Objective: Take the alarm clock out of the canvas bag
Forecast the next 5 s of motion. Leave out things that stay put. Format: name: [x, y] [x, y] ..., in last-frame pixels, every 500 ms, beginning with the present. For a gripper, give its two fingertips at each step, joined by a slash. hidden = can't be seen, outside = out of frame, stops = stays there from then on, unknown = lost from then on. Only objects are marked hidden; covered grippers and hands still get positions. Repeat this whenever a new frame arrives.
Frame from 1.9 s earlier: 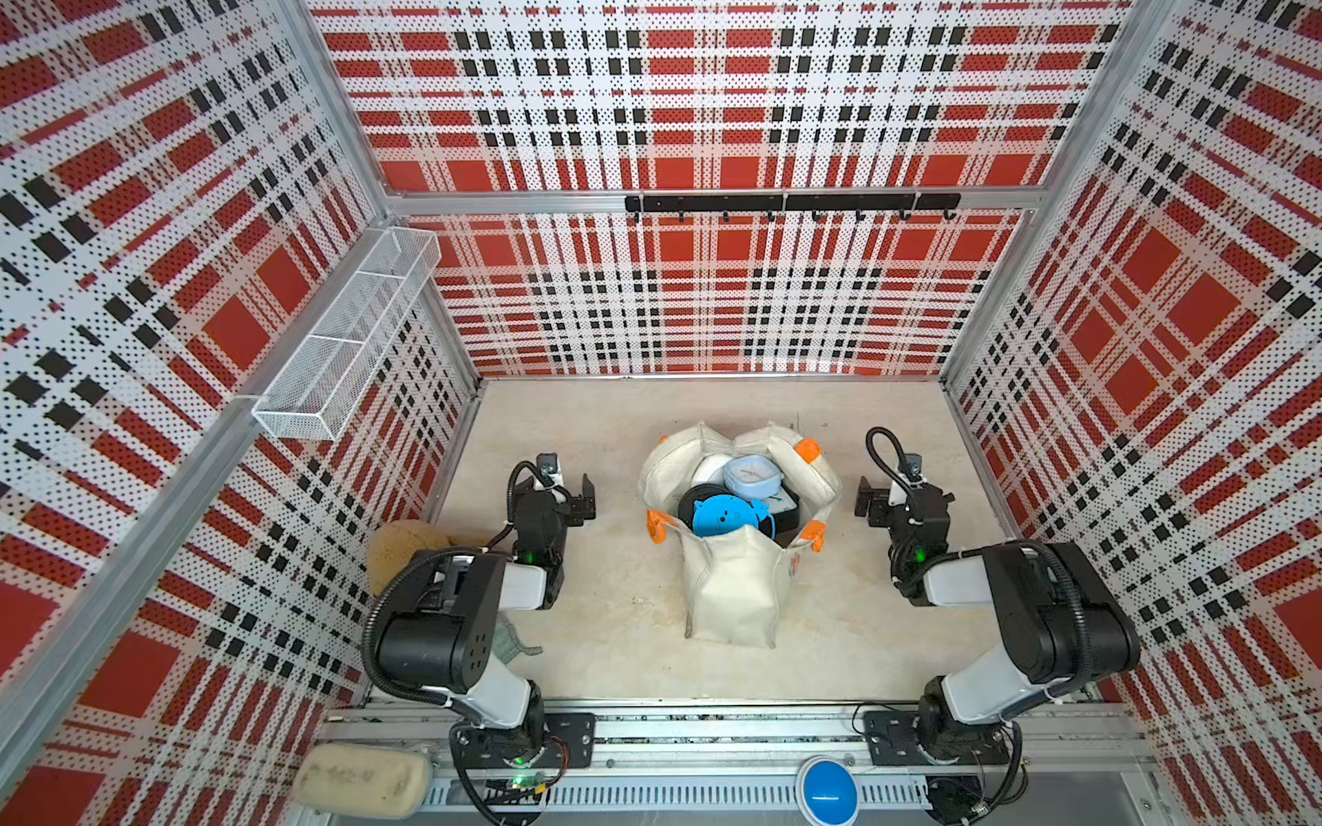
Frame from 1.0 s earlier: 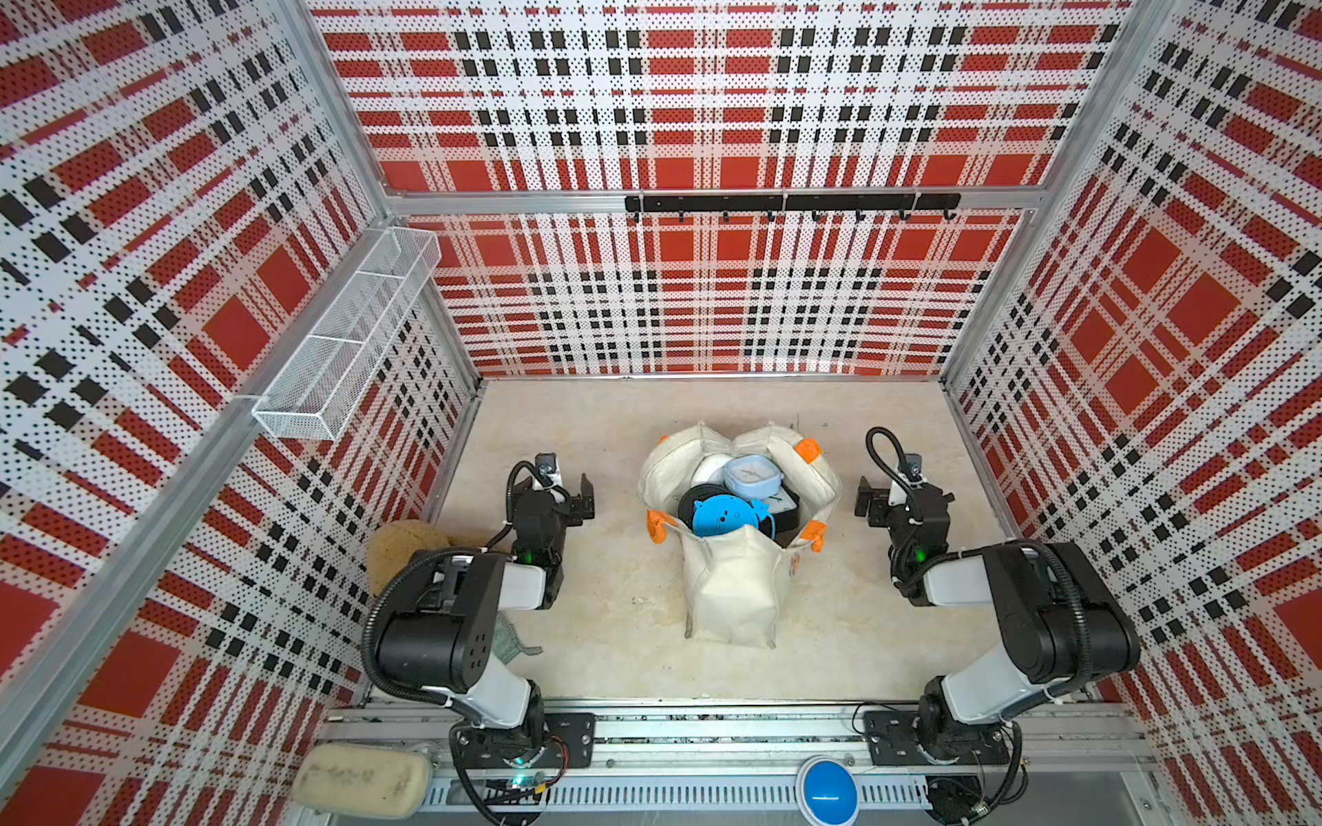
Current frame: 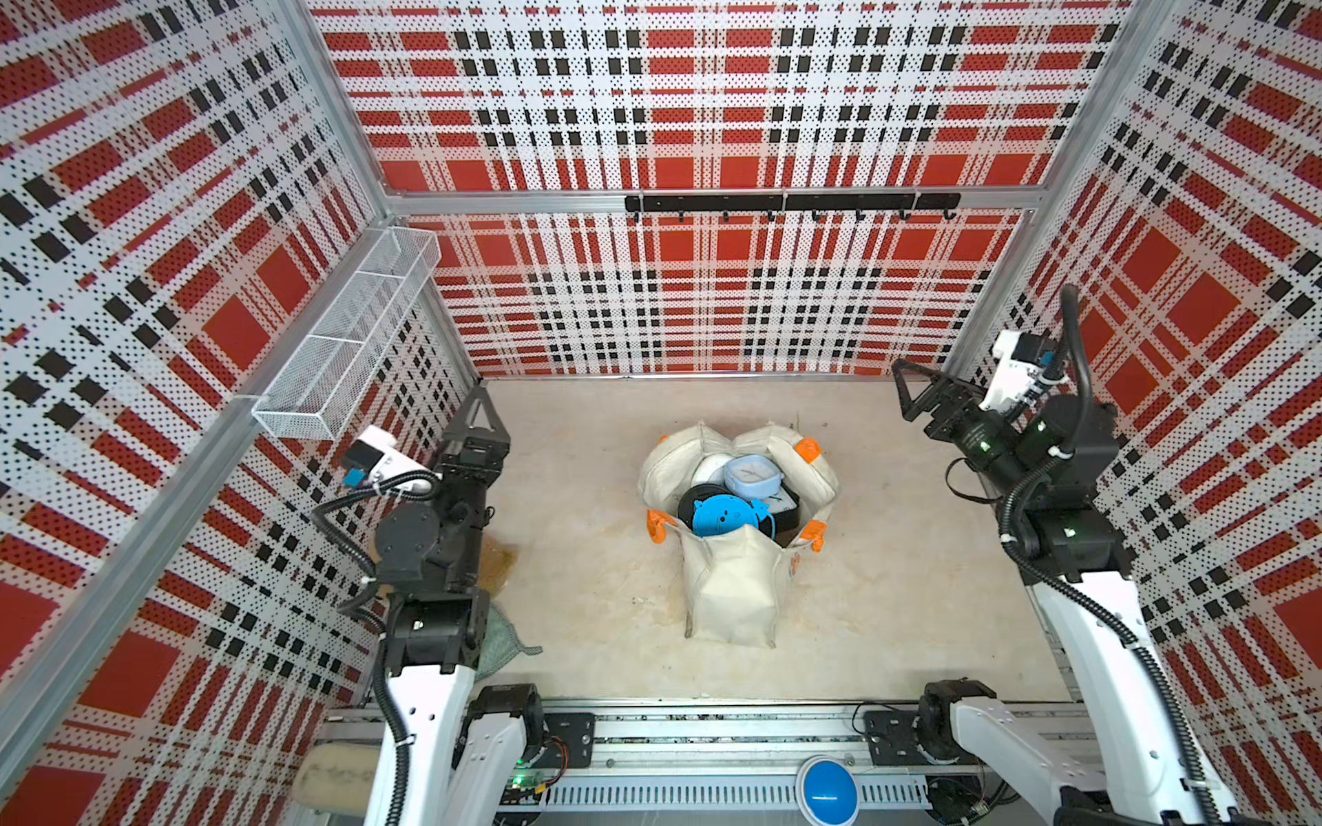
canvas bag with orange handles: [737, 529] [737, 529] [733, 533] [728, 543] [729, 548] [731, 552] stops
pale blue square clock: [752, 477] [752, 477] [750, 480] [760, 494] [763, 499] [764, 502] [764, 502] hidden hidden [777, 527] [777, 527]
robot's left gripper: [466, 421]/[486, 388] [665, 470]/[725, 453] [639, 570]/[695, 550] [649, 561]/[698, 530] [679, 547]/[682, 545] [682, 569]/[684, 568] stops
robot's right gripper: [894, 363]/[930, 376] [764, 481]/[807, 472] [746, 588]/[788, 576] [723, 629]/[768, 612] [744, 576]/[795, 566] [726, 529]/[766, 537] [738, 543]/[763, 554] [746, 523]/[767, 533] [753, 515]/[781, 526] [745, 512]/[754, 515] [748, 505]/[751, 506]

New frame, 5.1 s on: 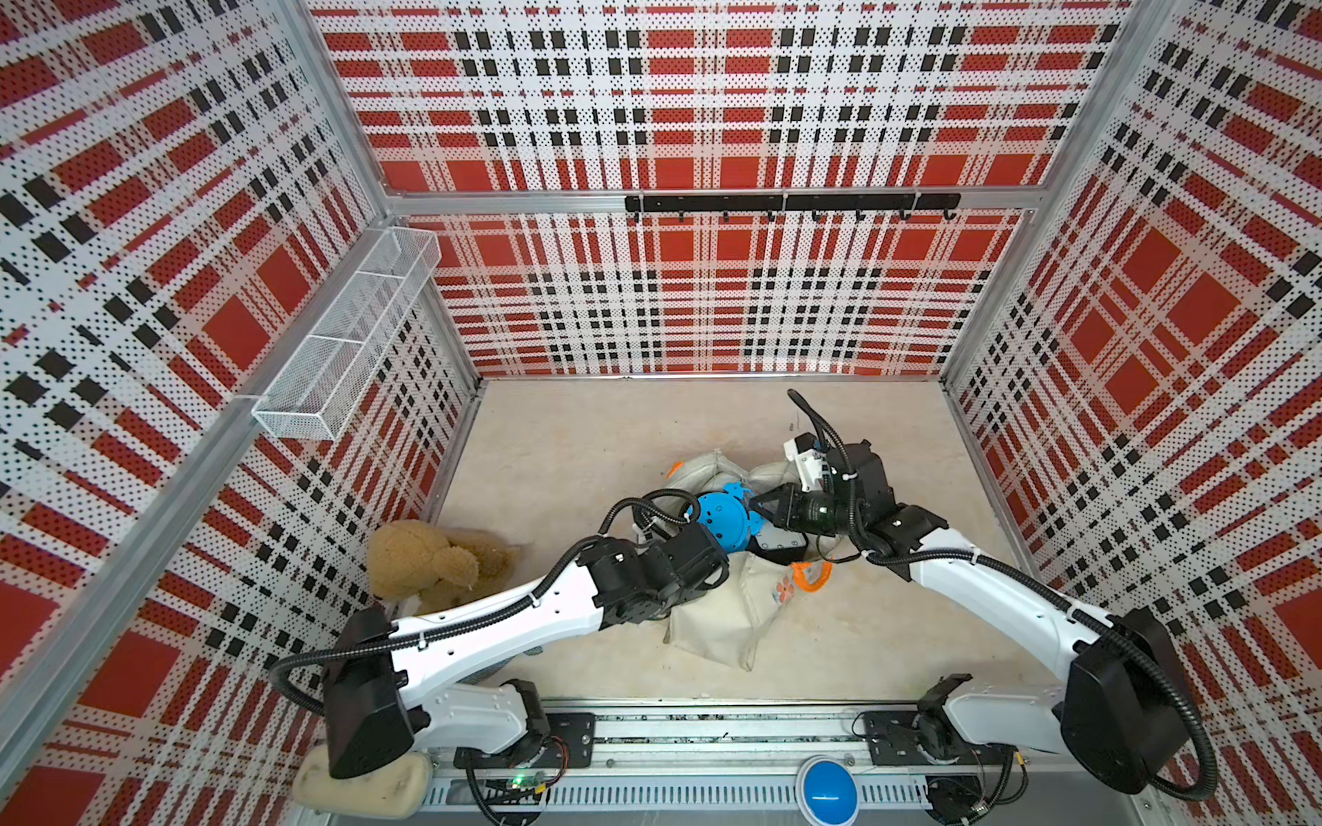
blue alarm clock: [725, 518] [733, 496] [783, 424] [865, 438] [861, 455] [850, 457] [840, 462] hidden hidden [837, 465] [837, 465]
white alarm clock with black back: hidden hidden [711, 513] [689, 494] [686, 479] [686, 479] hidden hidden [684, 479] stops
canvas bag with orange handles: [740, 553] [744, 551] [735, 546] [697, 527] [684, 506] stops
pale blue square clock: [777, 527] [777, 525] [765, 515] [739, 519] [721, 514] [721, 514] [721, 514] [721, 514] [721, 514] [720, 517] hidden
robot's left gripper: [679, 577]/[681, 576] [675, 564]/[677, 564] [657, 547]/[659, 546] [618, 484]/[621, 484] [608, 448]/[635, 440] [619, 460]/[656, 452] [677, 476]/[718, 469] [692, 547]/[732, 535] [683, 581]/[717, 559] [683, 574]/[717, 549] [705, 547]/[738, 522]
robot's right gripper: [749, 504]/[751, 505] [756, 469]/[758, 470] [825, 383]/[827, 384] [890, 421]/[892, 422] [891, 434]/[893, 436] [872, 439]/[874, 440] [871, 443]/[885, 457] [826, 421]/[851, 431] [745, 496]/[781, 492] [747, 529]/[778, 523] [758, 538]/[765, 537]

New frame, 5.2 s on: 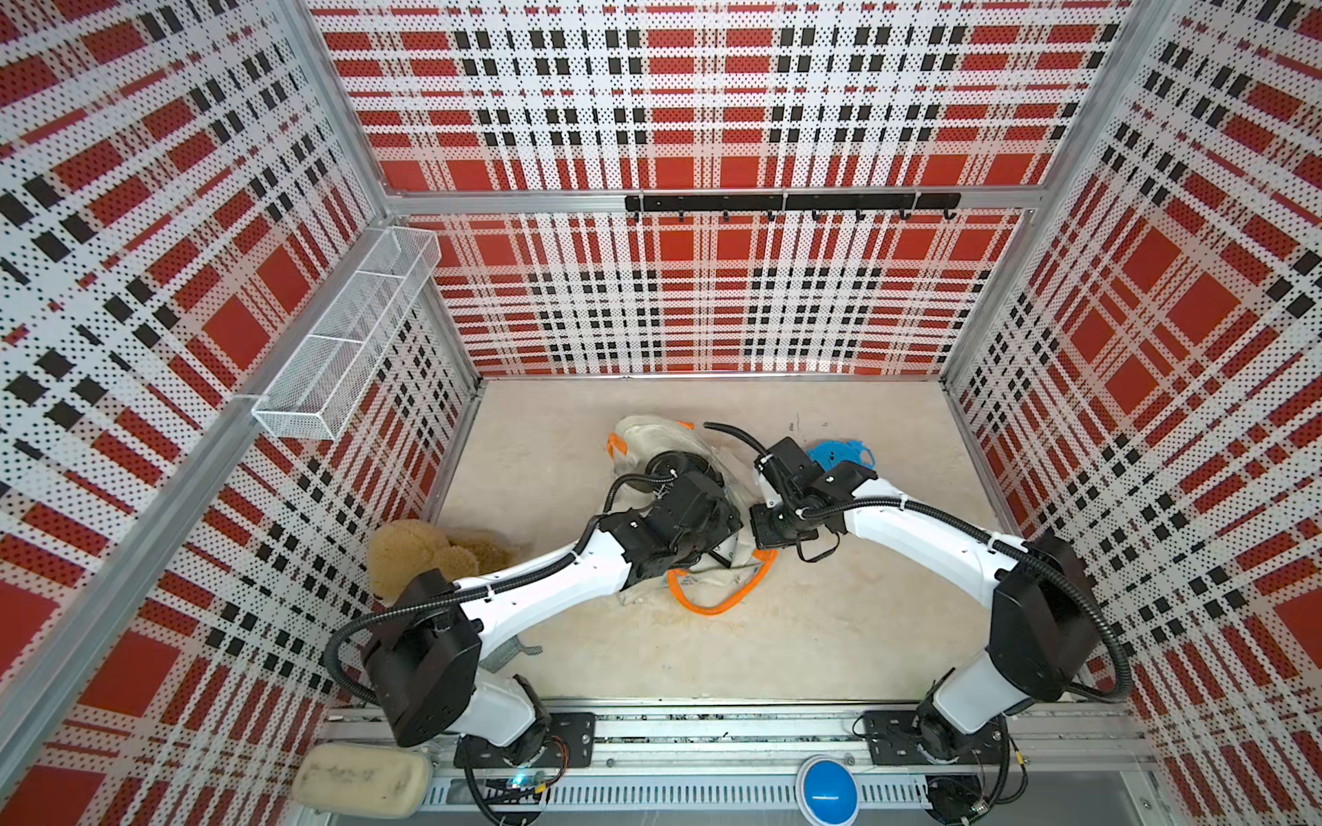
robot's left gripper: [703, 536]/[736, 511] [705, 518]/[737, 497] [727, 511]/[755, 494] [725, 505]/[754, 488] [731, 500]/[758, 483] [746, 482]/[766, 465] [748, 477]/[768, 461] [747, 476]/[766, 459] [742, 481]/[765, 463] [733, 491]/[762, 475] [736, 501]/[767, 486]
robot's right gripper: [760, 538]/[763, 537] [776, 529]/[778, 529] [785, 527]/[787, 526] stops

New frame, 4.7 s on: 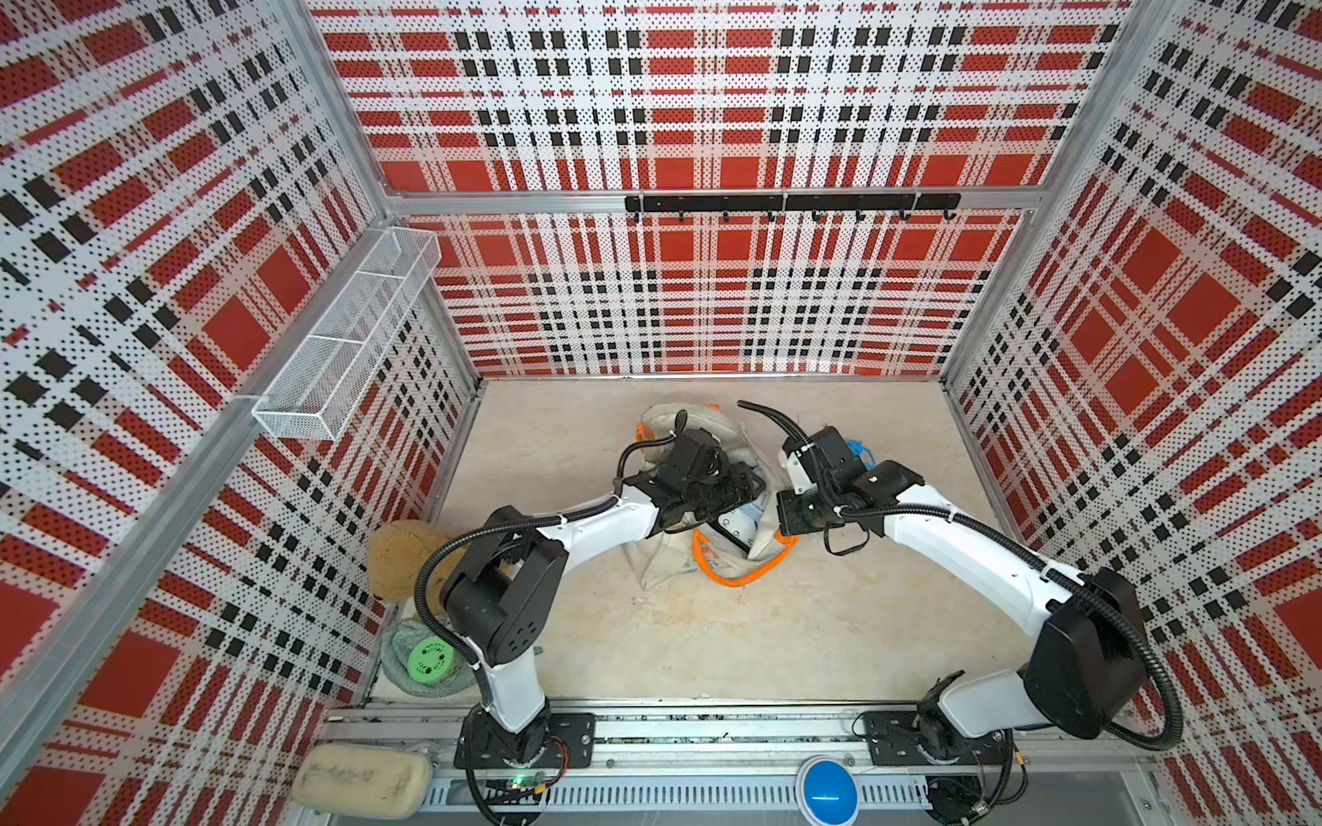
canvas bag with orange handles: [704, 498] [704, 498] [706, 496] [721, 485] [729, 481] [731, 479] [733, 479] [732, 479] stops
robot's left gripper: [733, 499]/[762, 485] [736, 501]/[768, 485] [737, 499]/[770, 482] [758, 495]/[782, 479] [770, 494]/[784, 483] [779, 482]/[791, 473] [794, 464]/[805, 454] [782, 465]/[801, 451] [718, 485]/[755, 469] [696, 500]/[732, 483] [673, 509]/[707, 491]
robot's right gripper: [781, 517]/[782, 517] [780, 518]/[782, 518] [779, 519]/[781, 519] [775, 513]/[776, 513] [780, 507]/[781, 507] [782, 505]/[784, 505] [785, 503]/[786, 503] [789, 500]/[793, 500] [785, 499]/[795, 498] [746, 449]/[764, 445] [718, 480]/[741, 479]

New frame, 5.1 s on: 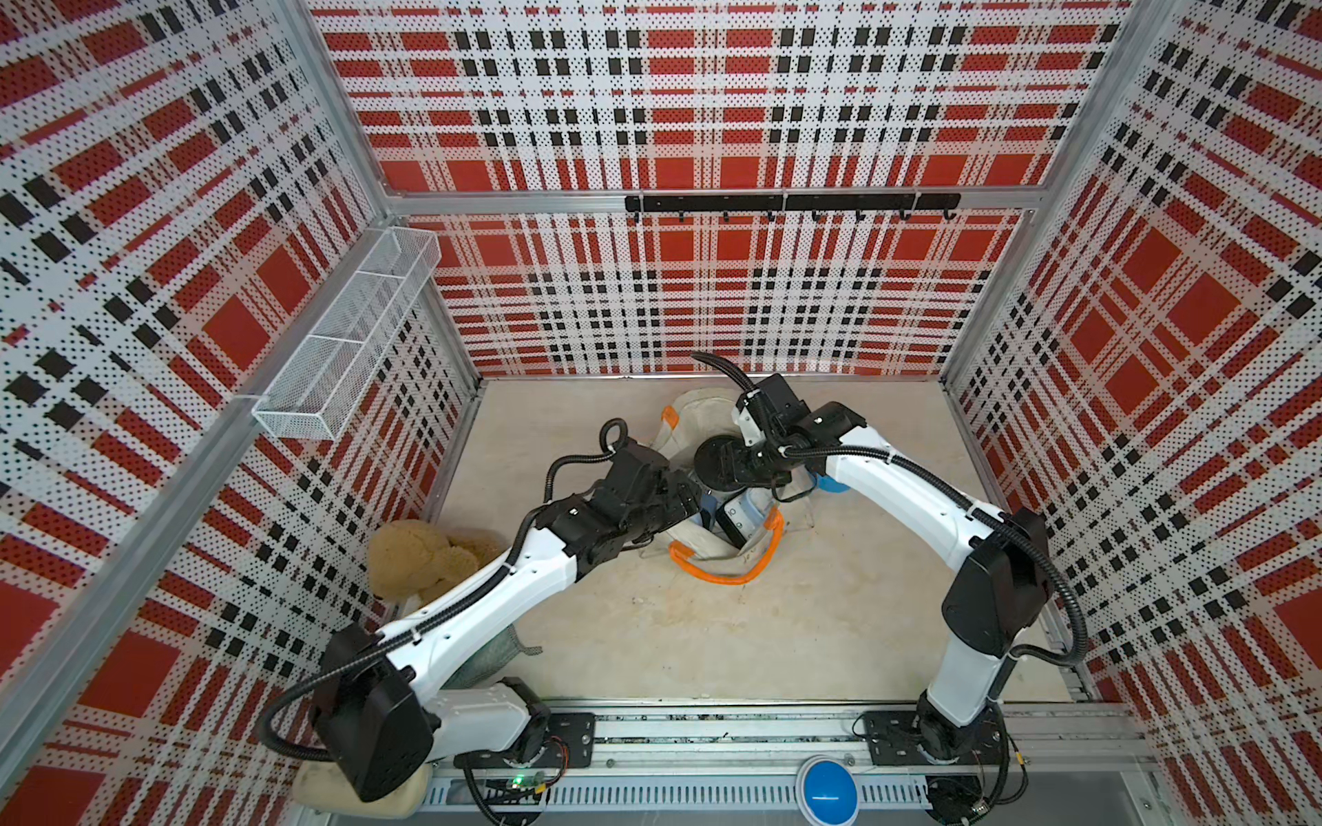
robot's right gripper: [716, 478]/[744, 479] [715, 464]/[759, 466] [714, 450]/[759, 455] [708, 456]/[749, 461] [706, 454]/[735, 461] [704, 454]/[723, 461] [707, 475]/[722, 475] [714, 481]/[728, 479] stops

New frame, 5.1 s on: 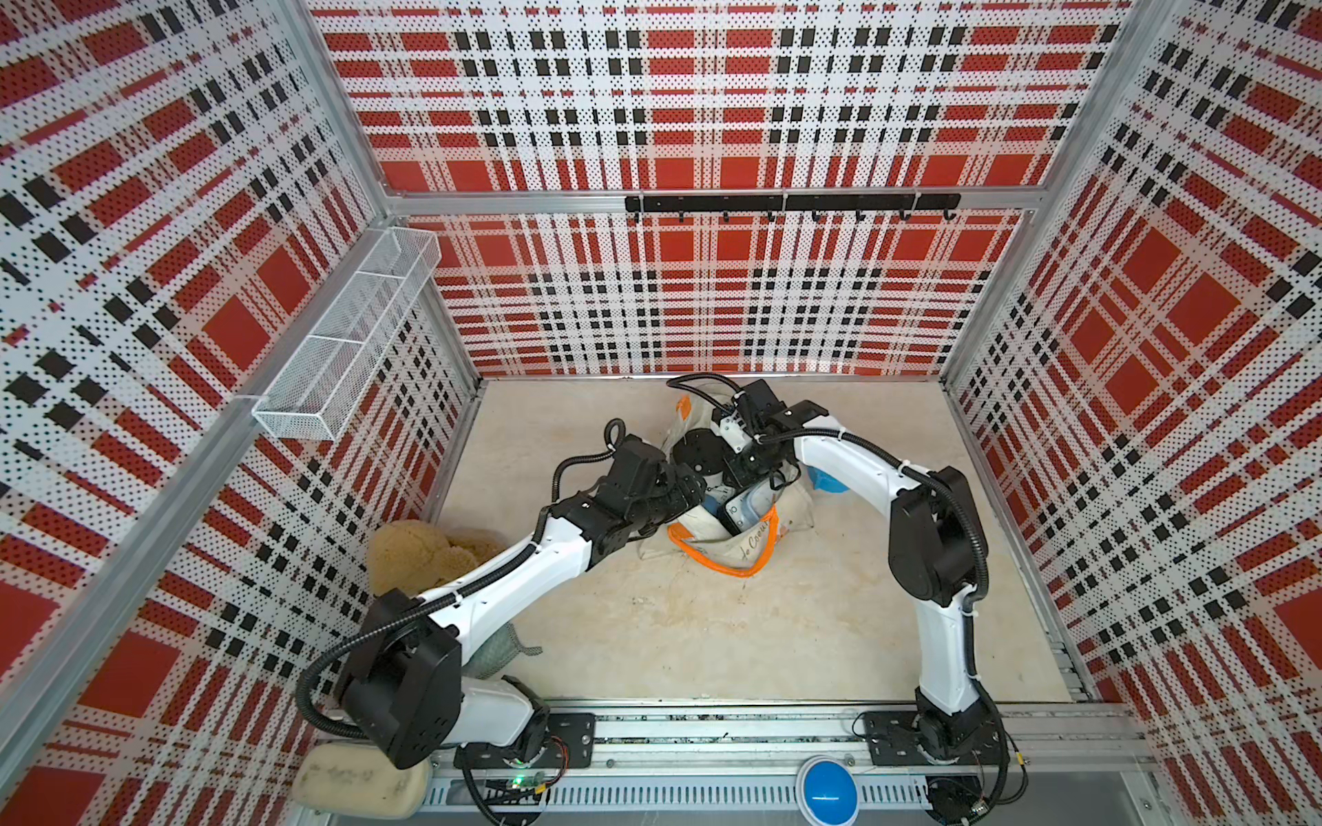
white alarm clock with black back: [702, 452] [702, 452] [701, 453] [700, 454] [718, 438] [739, 414] [803, 426] [864, 498] [855, 516] [847, 512] [849, 506]
robot's left gripper: [669, 502]/[703, 482] [669, 502]/[702, 481] [667, 502]/[700, 480] [660, 501]/[695, 478] [644, 484]/[683, 457] [628, 450]/[674, 427] [698, 430]/[756, 464] [802, 494]/[831, 572] [813, 506]/[842, 584] stops
robot's right gripper: [724, 482]/[738, 475] [726, 479]/[741, 470] [731, 481]/[732, 480] [729, 477]/[730, 476] [732, 439]/[734, 438] [752, 419]/[754, 418] [845, 429]/[847, 429] [883, 510]/[884, 511] [871, 522]/[872, 523] [871, 516]/[872, 519] [881, 510]/[882, 513]

